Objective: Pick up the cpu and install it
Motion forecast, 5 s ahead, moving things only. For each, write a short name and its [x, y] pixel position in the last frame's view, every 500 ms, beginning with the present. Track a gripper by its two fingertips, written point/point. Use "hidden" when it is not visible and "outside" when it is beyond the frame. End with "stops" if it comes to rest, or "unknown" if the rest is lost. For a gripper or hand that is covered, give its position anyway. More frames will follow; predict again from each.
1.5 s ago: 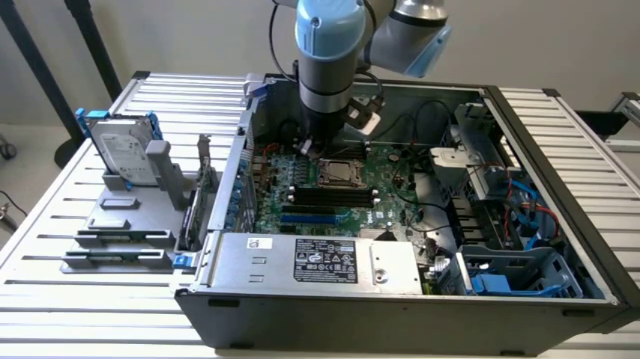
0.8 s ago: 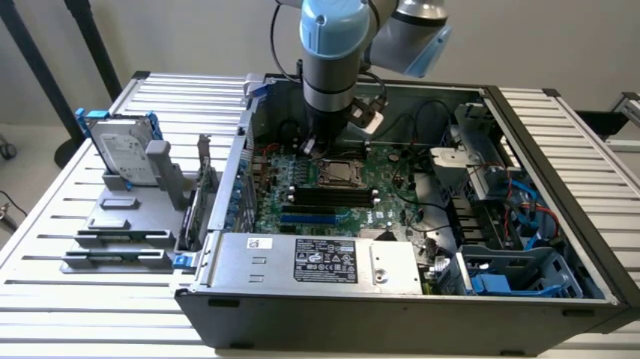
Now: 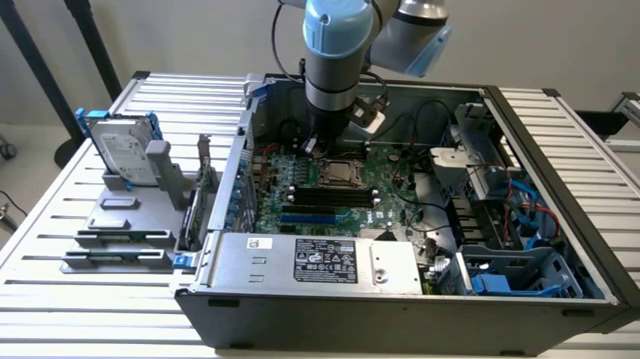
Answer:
gripper: [326, 154]/[326, 154] [327, 155]/[327, 154] [329, 155]/[329, 155] [331, 156]/[331, 156] [333, 157]/[333, 156] [337, 157]/[337, 157] [340, 157]/[340, 157] [343, 157]/[343, 157] stops

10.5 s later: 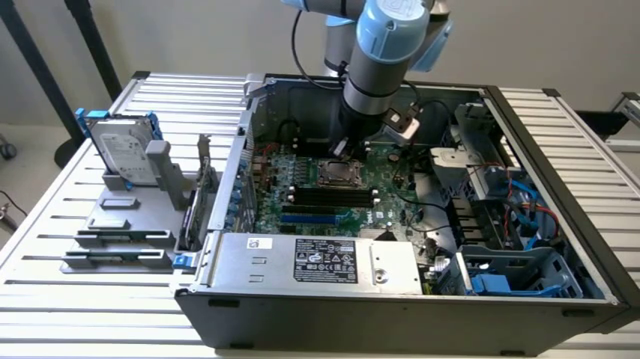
gripper: [347, 157]/[347, 157] [347, 154]/[347, 154] [346, 155]/[346, 155] [342, 158]/[342, 157] [338, 160]/[338, 160] [334, 162]/[335, 162] [332, 164]/[332, 163] [331, 163]/[331, 163] [330, 163]/[330, 163] [327, 163]/[327, 163] [324, 164]/[324, 164]

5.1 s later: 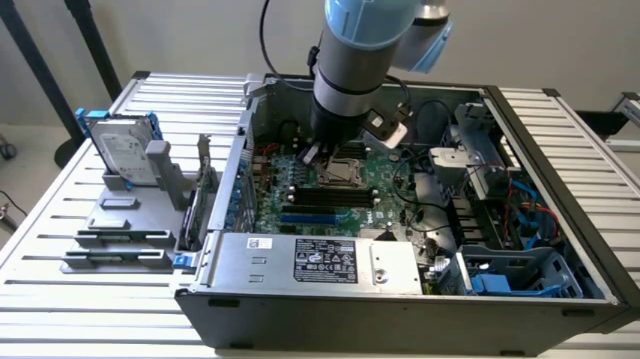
gripper: [324, 164]/[324, 164] [321, 167]/[322, 167] [320, 170]/[320, 170] [319, 173]/[319, 173] [318, 174]/[318, 174] [317, 175]/[317, 175] [317, 178]/[317, 177] stops

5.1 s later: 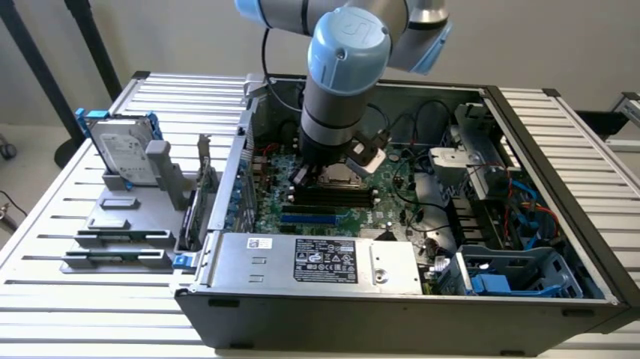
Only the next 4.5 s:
gripper: [314, 181]/[314, 180] [313, 180]/[314, 180] [313, 180]/[313, 180] [312, 181]/[313, 180] [312, 181]/[312, 180] [312, 179]/[312, 179] [311, 174]/[311, 174] [310, 170]/[310, 169] [310, 166]/[310, 165] [309, 161]/[309, 161]

